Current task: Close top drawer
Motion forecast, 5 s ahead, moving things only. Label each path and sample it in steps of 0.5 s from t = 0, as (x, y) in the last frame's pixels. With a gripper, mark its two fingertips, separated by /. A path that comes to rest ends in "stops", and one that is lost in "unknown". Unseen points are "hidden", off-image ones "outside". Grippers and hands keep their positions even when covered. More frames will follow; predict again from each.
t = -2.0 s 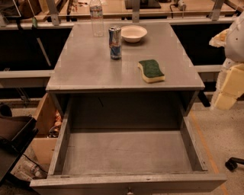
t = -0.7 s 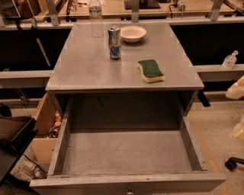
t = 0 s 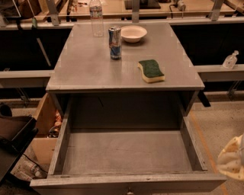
grey wooden drawer with knob: (128, 145) (128, 145) (128, 145) (128, 145) (128, 145) (128, 145) (128, 145) (127, 142) (127, 139) (126, 137) (126, 137)
robot gripper with yellow fingers: (218, 158)/(217, 168) (216, 168)/(216, 178) (213, 169)/(213, 179) (204, 186)/(204, 192) (199, 193)/(200, 193) (188, 193)/(189, 193) (178, 188)/(179, 193) (172, 183)/(173, 189) (166, 177)/(166, 183) (161, 173)/(162, 179) (161, 176)/(162, 182)

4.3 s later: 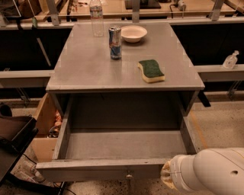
grey wooden drawer with knob: (126, 137) (126, 137) (126, 137) (126, 137) (126, 133) (125, 126) (125, 119) (125, 115) stops
robot gripper with yellow fingers: (161, 173)/(162, 178) (161, 175)/(162, 181) (161, 178)/(162, 184) (162, 175)/(162, 181) (164, 168)/(164, 173) (165, 156)/(165, 162) (165, 147)/(165, 152) (165, 141)/(165, 146) (165, 138)/(166, 143) (166, 132)/(167, 137) (166, 128)/(166, 132)

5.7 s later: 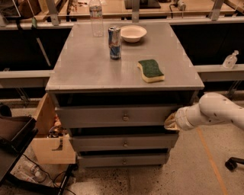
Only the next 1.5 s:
robot gripper with yellow fingers: (165, 123)/(165, 128) (166, 123)/(166, 127) (175, 120)/(175, 124) (183, 117)/(183, 121)

